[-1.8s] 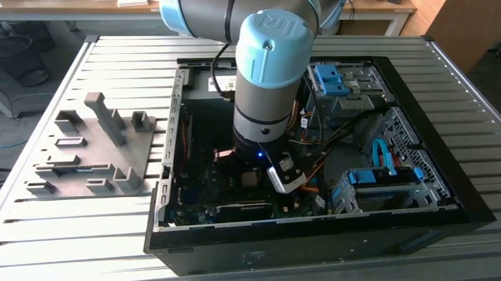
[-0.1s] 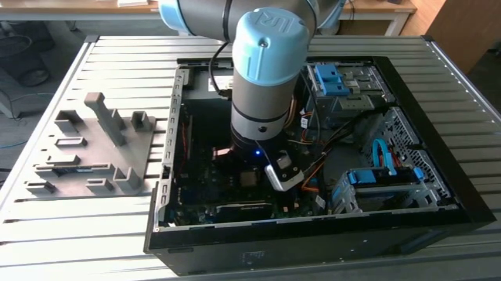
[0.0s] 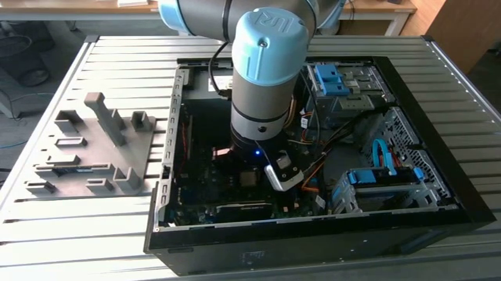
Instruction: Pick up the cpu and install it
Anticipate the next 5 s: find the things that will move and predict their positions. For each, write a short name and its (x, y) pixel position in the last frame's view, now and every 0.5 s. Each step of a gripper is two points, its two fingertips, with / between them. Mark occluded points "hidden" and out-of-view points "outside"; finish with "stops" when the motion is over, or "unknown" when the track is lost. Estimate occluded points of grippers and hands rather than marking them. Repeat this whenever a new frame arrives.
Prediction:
gripper: (260, 180)/(239, 181) (260, 180)/(240, 181) (262, 180)/(242, 181) (262, 180)/(242, 181) (262, 179)/(242, 180) (262, 176)/(242, 177) (261, 175)/(243, 176) (257, 175)/(250, 175) (258, 174)/(258, 174) (262, 173)/(262, 173) (265, 170)/(265, 170)

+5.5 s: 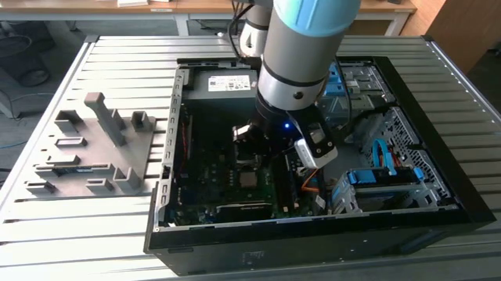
gripper: (266, 164)/(265, 164) (266, 158)/(266, 158) (267, 156)/(266, 156) (267, 156)/(267, 156) (273, 156)/(273, 156) stops

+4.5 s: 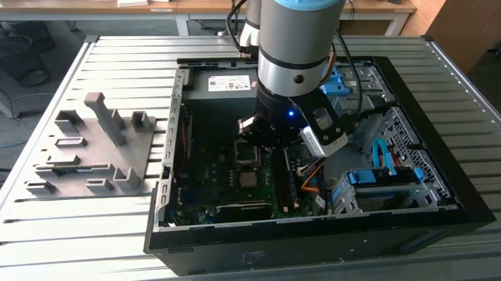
gripper: (276, 156)/(276, 156) (276, 155)/(276, 155) (275, 148)/(275, 148) (274, 147)/(274, 147) (272, 148)/(272, 148) (271, 148)/(271, 148) (270, 148)/(270, 148) stops

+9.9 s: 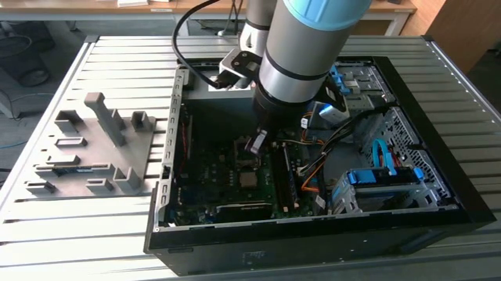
gripper: (263, 150)/(263, 150) (263, 147)/(263, 147) (263, 140)/(263, 141) (270, 141)/(270, 142) (274, 143)/(274, 143) (273, 141)/(273, 141) (272, 140)/(272, 141) (271, 141)/(271, 141) stops

